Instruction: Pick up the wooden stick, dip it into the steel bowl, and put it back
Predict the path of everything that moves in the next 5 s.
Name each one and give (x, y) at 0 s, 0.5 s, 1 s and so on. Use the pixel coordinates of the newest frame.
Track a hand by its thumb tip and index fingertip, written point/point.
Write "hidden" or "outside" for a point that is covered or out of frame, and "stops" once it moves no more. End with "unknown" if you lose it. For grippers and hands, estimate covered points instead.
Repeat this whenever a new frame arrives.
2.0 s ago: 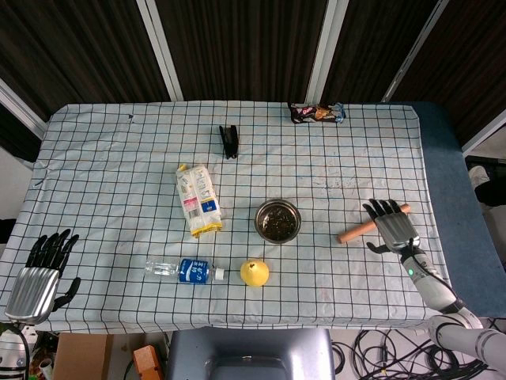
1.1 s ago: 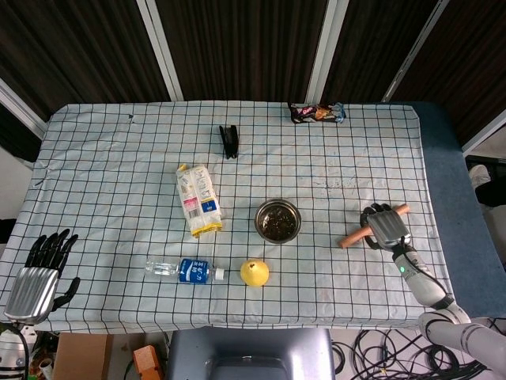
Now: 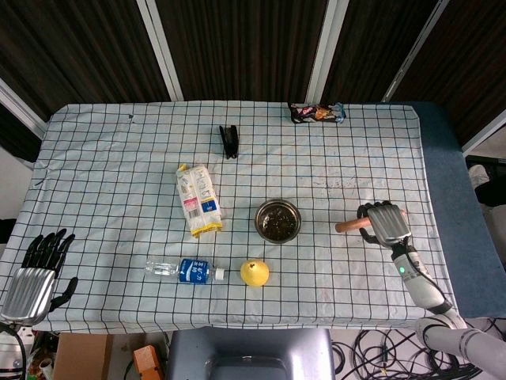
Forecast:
wooden stick: (371, 221) (358, 204) (362, 205) (358, 213) (365, 213) (367, 214) (365, 214) (367, 215) (375, 217) (378, 216) (380, 218)
right robot hand: (361, 228)/(359, 217) (357, 208)/(364, 199) (364, 204)/(364, 197) (361, 213)/(355, 206) (369, 215)/(360, 200) (375, 212)/(365, 194) (370, 207)/(359, 199) (369, 202)/(359, 207) (370, 200)/(368, 203) (369, 201)/(370, 202) (365, 207)/(373, 205)

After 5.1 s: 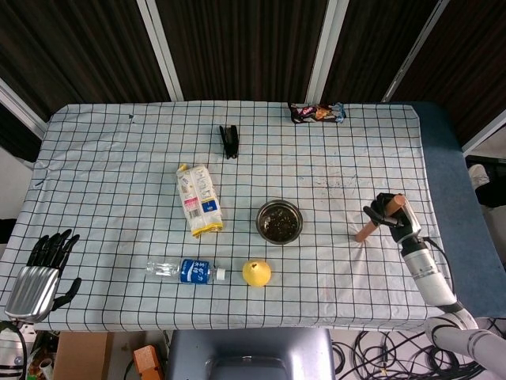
wooden stick: (380, 218) (358, 208) (316, 192) (283, 206) (281, 211) (287, 204) (290, 206) (307, 194) (352, 191) (380, 206) (371, 211)
left robot hand: (79, 279)/(78, 235) (80, 278)/(79, 235) (81, 277)/(80, 234) (81, 279)/(81, 236) (82, 280)/(83, 237) (83, 280)/(84, 237) (81, 280)/(82, 236) (81, 280)/(82, 237) (85, 280)/(87, 237) stops
right robot hand: (364, 208)/(373, 205) (347, 196)/(353, 201) (307, 184)/(311, 192) (271, 194)/(274, 200) (267, 198)/(270, 205) (274, 189)/(277, 197) (277, 191)/(281, 199) (296, 181)/(299, 189) (330, 191)/(332, 185) (348, 215)/(350, 201) (346, 224)/(348, 199)

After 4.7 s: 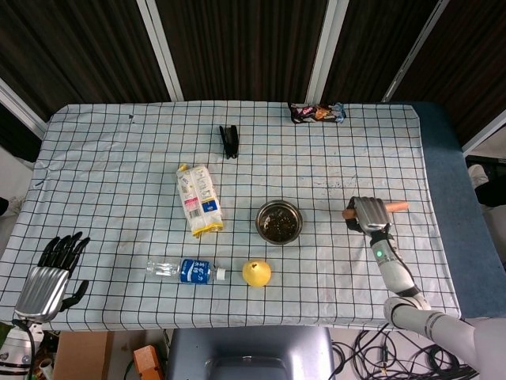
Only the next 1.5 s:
wooden stick: (376, 210) (369, 213) (358, 200) (353, 192)
right robot hand: (347, 221)/(349, 206) (345, 225)/(347, 195) (352, 231)/(353, 191) (401, 262)/(406, 217)

